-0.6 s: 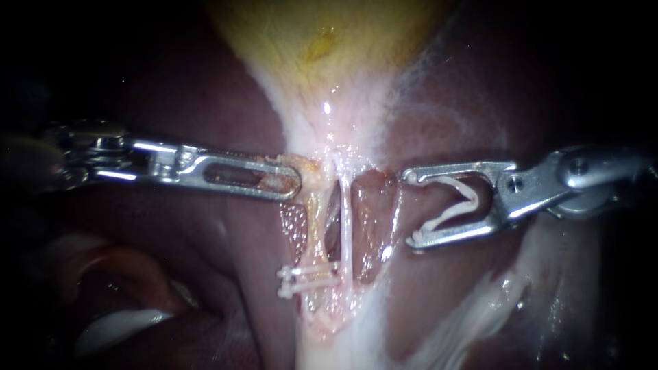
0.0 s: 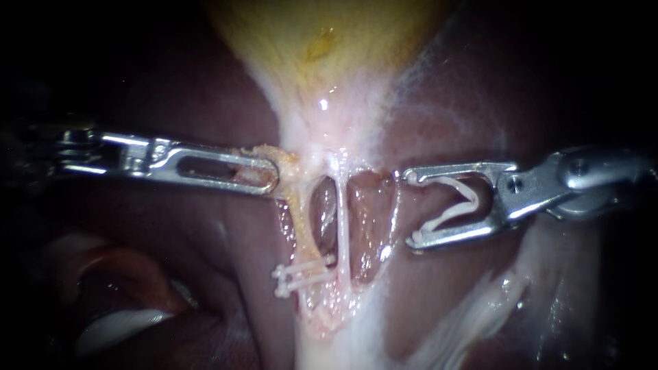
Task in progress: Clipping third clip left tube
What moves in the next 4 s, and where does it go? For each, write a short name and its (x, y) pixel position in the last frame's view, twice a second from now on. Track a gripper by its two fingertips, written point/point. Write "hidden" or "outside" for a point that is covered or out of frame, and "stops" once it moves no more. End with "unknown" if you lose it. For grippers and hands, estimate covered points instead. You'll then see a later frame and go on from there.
white surgical clip: (447, 207) (414, 215) (381, 223) (350, 235) (320, 246) (296, 251) (296, 229) (294, 221) (293, 214)
right gripper: (402, 176)/(409, 245) (373, 187)/(377, 253) (345, 198)/(346, 260) (316, 212)/(316, 271) (288, 226)/(287, 282) (266, 233)/(264, 285) (268, 212)/(262, 258) (266, 206)/(258, 247) (261, 210)/(257, 224)

